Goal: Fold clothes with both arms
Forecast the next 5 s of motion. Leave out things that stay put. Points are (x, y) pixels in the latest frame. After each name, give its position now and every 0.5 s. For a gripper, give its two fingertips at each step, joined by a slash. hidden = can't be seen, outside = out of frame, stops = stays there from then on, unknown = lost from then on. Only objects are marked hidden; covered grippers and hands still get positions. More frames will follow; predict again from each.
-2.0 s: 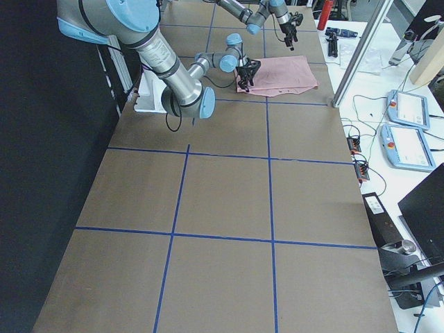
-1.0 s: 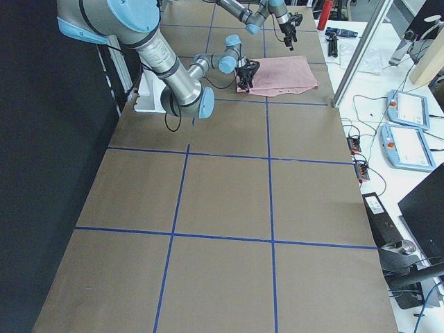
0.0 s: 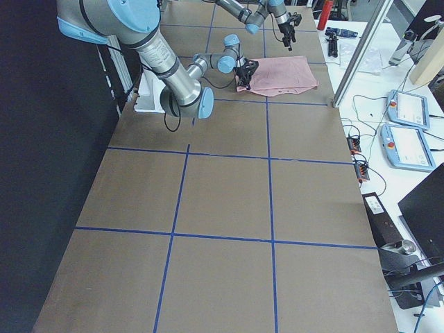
pink cloth: (277, 75) (266, 83) (254, 92) (249, 94) (246, 95) stops
robot's left gripper: (294, 45)/(290, 53) (293, 45)/(289, 53) (293, 45)/(289, 53) (278, 49)/(275, 54) (243, 59)/(242, 62) (219, 68)/(220, 72) (211, 72)/(211, 75) (206, 75)/(206, 77) (201, 77)/(201, 80) stops
robot's right gripper: (249, 90)/(249, 90) (244, 94)/(243, 94) (222, 103)/(222, 104) (211, 105)/(211, 106) stops

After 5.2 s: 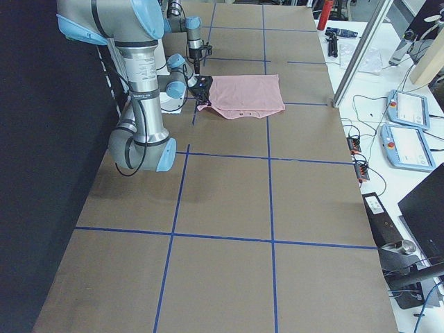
pink cloth: (243, 95) (243, 95) (241, 94) (234, 90) stops
robot's left gripper: (199, 79)/(199, 81) (199, 80)/(199, 81) (199, 77)/(199, 77) (191, 53)/(191, 53) (199, 50)/(199, 50) (221, 56)/(221, 56) (244, 55)/(244, 55) (260, 52)/(259, 57) (260, 50)/(258, 57) (263, 40)/(259, 47) (272, 6)/(266, 14)
robot's right gripper: (210, 105)/(210, 106) (210, 105)/(210, 106) (210, 106)/(210, 106) (205, 93)/(205, 93) (204, 85)/(203, 85) (228, 87)/(228, 87) (258, 92)/(258, 93) (276, 85)/(274, 94) (278, 83)/(276, 94) (277, 91)/(278, 102) (282, 128)/(290, 142)

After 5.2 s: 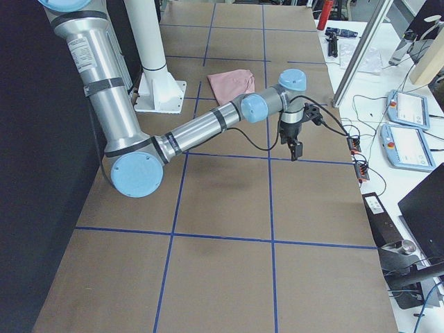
robot's left gripper: outside/(267, 4) outside outside outside outside outside stops
robot's right gripper: (284, 146)/(294, 162) (256, 211)/(263, 234) (238, 226)/(240, 250) (240, 219)/(242, 244) (236, 222)/(237, 247) (232, 225)/(233, 250) (230, 228)/(230, 253) (234, 225)/(235, 250) stops

